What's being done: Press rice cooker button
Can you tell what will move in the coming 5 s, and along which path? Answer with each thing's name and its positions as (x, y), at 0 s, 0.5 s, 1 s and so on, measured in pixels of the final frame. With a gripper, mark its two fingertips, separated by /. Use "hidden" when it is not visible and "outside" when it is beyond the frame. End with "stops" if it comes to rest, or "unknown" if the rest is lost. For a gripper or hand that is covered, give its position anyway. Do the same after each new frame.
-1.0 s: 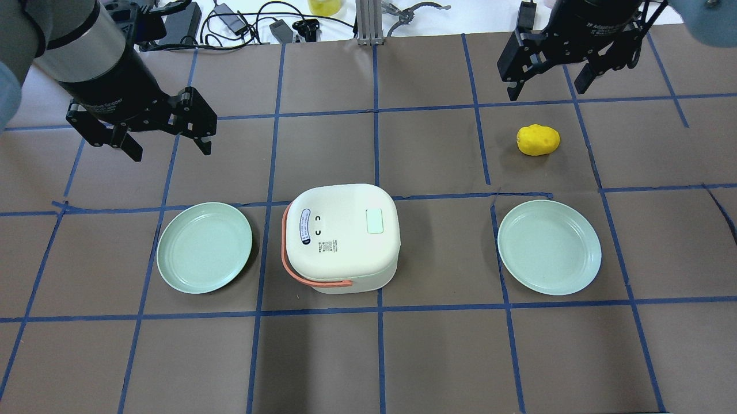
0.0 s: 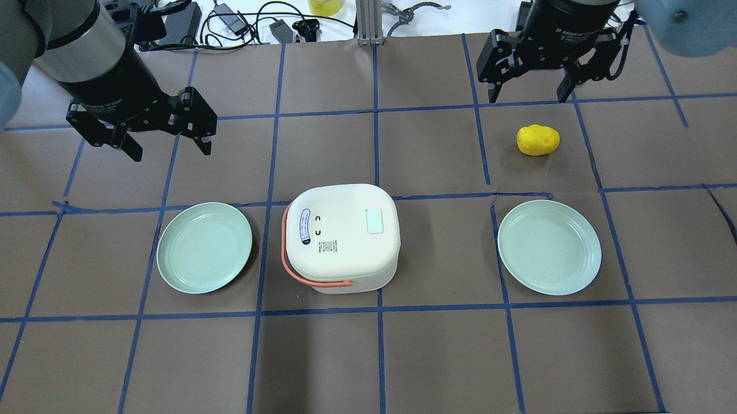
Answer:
white rice cooker lid: (342, 231) (342, 231) (342, 231) (342, 231) (342, 231) (342, 231) (342, 231) (329, 226) (292, 215) (278, 210) (278, 210)
robot's right gripper: (495, 97)/(558, 97) (447, 117)/(508, 123) (418, 148)/(476, 154) (402, 181)/(423, 182) (380, 202)/(381, 202) (380, 214)/(380, 214) (375, 223)/(376, 223) (385, 202)/(385, 202) (414, 149)/(428, 148) (428, 111)/(481, 103) (455, 95)/(512, 83)

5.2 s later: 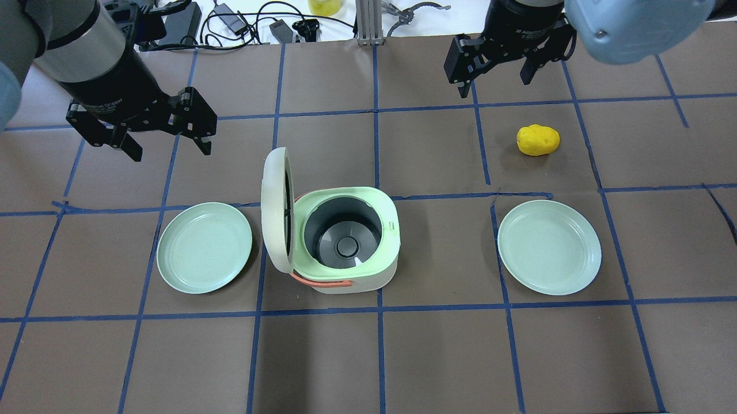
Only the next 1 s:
robot's right gripper: (465, 91)/(523, 79) (483, 88)/(541, 74) (493, 88)/(552, 74)

